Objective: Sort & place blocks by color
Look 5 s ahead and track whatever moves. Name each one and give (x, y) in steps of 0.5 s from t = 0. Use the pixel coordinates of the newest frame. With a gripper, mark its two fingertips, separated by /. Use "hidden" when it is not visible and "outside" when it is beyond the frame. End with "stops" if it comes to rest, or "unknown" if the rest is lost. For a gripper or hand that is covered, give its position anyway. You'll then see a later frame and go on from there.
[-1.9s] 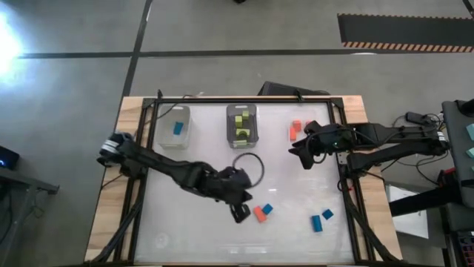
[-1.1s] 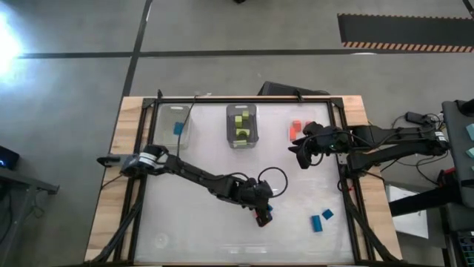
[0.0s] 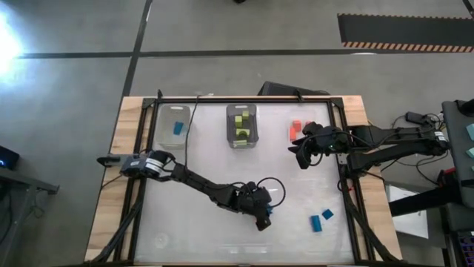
short blue block: (267, 209) (268, 207) hidden hidden hidden (176, 125) hidden (168, 125) stops
robot's left gripper: (267, 202)/(272, 213) (266, 203)/(270, 212) (266, 202)/(269, 206) (246, 168)/(249, 173) (187, 124)/(192, 127) (167, 115)/(172, 117) (168, 120)/(174, 122) (171, 116)/(177, 119) (176, 109)/(182, 112) (174, 99)/(179, 103) (176, 101)/(181, 104)
robot's right gripper: (289, 149)/(292, 144) (289, 149)/(292, 144) (288, 149)/(292, 144) (288, 148)/(292, 144) (287, 145)/(291, 143) (283, 143)/(288, 141) (280, 147)/(285, 146) (273, 160)/(278, 160) (262, 190)/(267, 190) (259, 209)/(266, 206) (259, 216)/(268, 210)

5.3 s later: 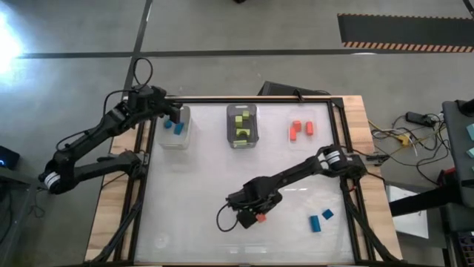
orange block: (259, 214) (260, 214) (261, 195) (281, 157) hidden hidden hidden hidden (300, 136) stops
robot's left gripper: (176, 101)/(182, 104) (176, 101)/(182, 104) (176, 101)/(182, 104) (175, 101)/(180, 103) (177, 89)/(181, 91) (184, 87)/(187, 89) (187, 89)/(190, 89) (187, 89)/(190, 89) (187, 89)/(190, 90) (188, 89)/(191, 90) (192, 85)/(194, 86)
robot's right gripper: (256, 221)/(266, 213) (259, 219)/(264, 215) (258, 205)/(262, 202) (271, 165)/(275, 161) (290, 138)/(291, 133) (308, 135)/(306, 131) (305, 134)/(303, 129) (304, 134)/(303, 129) (302, 134)/(304, 125) (288, 138)/(296, 134) (288, 169)/(297, 165)

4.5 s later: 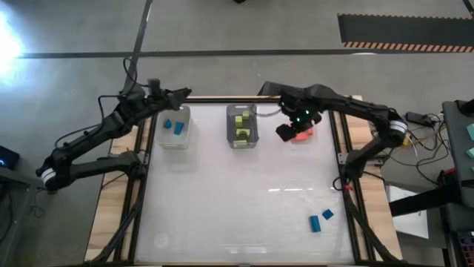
long blue cylinder: (315, 223) (315, 223) (315, 223) (315, 223) (315, 223) (315, 224) hidden hidden (282, 176) (267, 153) (266, 150)
robot's left gripper: (188, 89)/(191, 90) (192, 85)/(194, 86) (194, 86)/(197, 87) (194, 86)/(197, 87) (194, 86)/(197, 87) (194, 86)/(197, 87) (194, 86)/(197, 87) (193, 78)/(195, 79) (190, 64)/(190, 64) (214, 78)/(214, 80) (240, 121)/(239, 126)
robot's right gripper: (288, 138)/(296, 134) (288, 169)/(297, 165) (298, 201)/(308, 196) (311, 227)/(321, 222) (314, 231)/(324, 228) (312, 228)/(319, 226) (311, 228)/(316, 226) (296, 211)/(300, 209) (280, 179)/(283, 177) (265, 156)/(266, 152) (264, 154)/(265, 150)

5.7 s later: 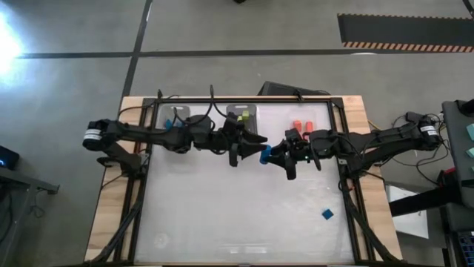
long blue cylinder: (265, 154) (265, 154) (265, 154) (265, 154) (265, 154) (265, 154) (265, 154) (265, 154) (250, 143) (216, 136) (182, 128)
robot's left gripper: (267, 139)/(266, 145) (267, 141)/(268, 147) (267, 143)/(268, 150) (265, 144)/(268, 152) (266, 145)/(268, 153) (266, 147)/(268, 153) (268, 148)/(270, 154) (269, 150)/(270, 154) (254, 137)/(255, 141) (188, 120)/(193, 122) (167, 122)/(172, 125)

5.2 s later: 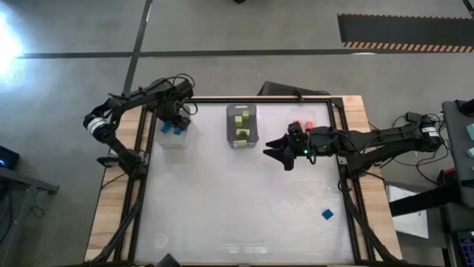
blue cube: (327, 214) (327, 214) (327, 214) (327, 214) (327, 214) (327, 214) (326, 215) (314, 207) (291, 182) (275, 151) (273, 142)
robot's left gripper: (167, 123)/(173, 126) (167, 123)/(174, 127) (191, 119)/(197, 124) (206, 110)/(211, 115) (204, 108)/(210, 113) (204, 108)/(210, 113) (205, 107)/(211, 112) (206, 106)/(212, 111) (215, 109)/(220, 115) (247, 143)/(245, 151) (264, 147)/(264, 150)
robot's right gripper: (263, 151)/(265, 145) (263, 151)/(266, 146) (289, 181)/(298, 181) (318, 211)/(328, 208) (326, 213)/(336, 209) (322, 216)/(332, 212) (325, 217)/(329, 215) (317, 209)/(317, 209) (297, 186)/(297, 186) (278, 153)/(278, 153) (276, 144)/(276, 144)

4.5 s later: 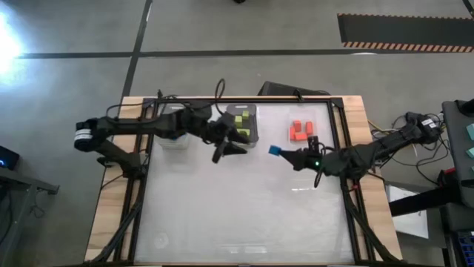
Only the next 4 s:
blue cube: (275, 151) (273, 142) (271, 145) (269, 146) (268, 145) (269, 145) (270, 143) (269, 140) (269, 135)
robot's left gripper: (247, 143)/(245, 151) (264, 147)/(264, 150) (267, 143)/(268, 145) (267, 143)/(268, 144) (267, 143)/(268, 144) (267, 143)/(267, 143) (267, 144)/(267, 144) (266, 138)/(266, 138) (264, 133)/(264, 133)
robot's right gripper: (278, 153)/(278, 153) (276, 144)/(276, 144) (274, 147)/(274, 147) (272, 148)/(272, 148) (271, 146)/(271, 146) (271, 145)/(271, 145) (271, 143)/(272, 142) (272, 141)/(272, 141) (272, 137)/(272, 137)

